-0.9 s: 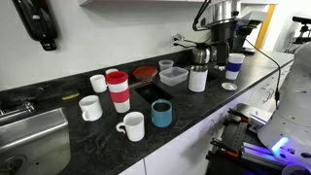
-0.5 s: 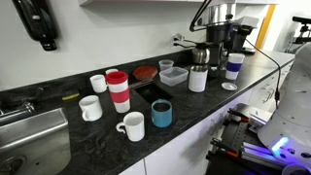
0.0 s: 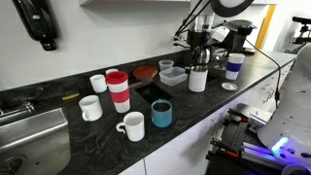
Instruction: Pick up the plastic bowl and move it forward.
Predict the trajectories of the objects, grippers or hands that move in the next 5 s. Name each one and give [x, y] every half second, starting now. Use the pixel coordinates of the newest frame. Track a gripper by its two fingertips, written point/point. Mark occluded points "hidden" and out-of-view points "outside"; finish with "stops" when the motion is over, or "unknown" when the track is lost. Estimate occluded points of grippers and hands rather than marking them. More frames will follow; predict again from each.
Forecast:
clear plastic bowl: [173, 76] [173, 76] [173, 76] [173, 76] [173, 76] [173, 76] [173, 76] [173, 76] [173, 77] [170, 77] [166, 77]
gripper: [193, 66]/[187, 73] [187, 65]/[180, 72] [183, 64]/[175, 71] [176, 70]/[167, 74] [170, 71]/[160, 76] [165, 74]/[155, 78] [165, 73]/[155, 78] [165, 76]/[157, 79] [162, 78]/[161, 78] [160, 76]/[159, 77] [159, 79]/[159, 79]

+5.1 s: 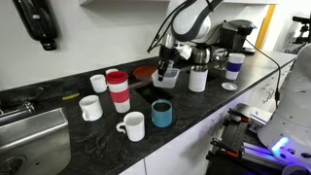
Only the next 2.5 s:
clear plastic bowl: [166, 78] [179, 80] [186, 87] [187, 92] [189, 95] [190, 97]
gripper: [161, 79]/[161, 80] [178, 82]/[178, 82] [186, 88]/[186, 89] [189, 94]/[189, 95] [193, 97]/[194, 98] [195, 97]/[200, 101]

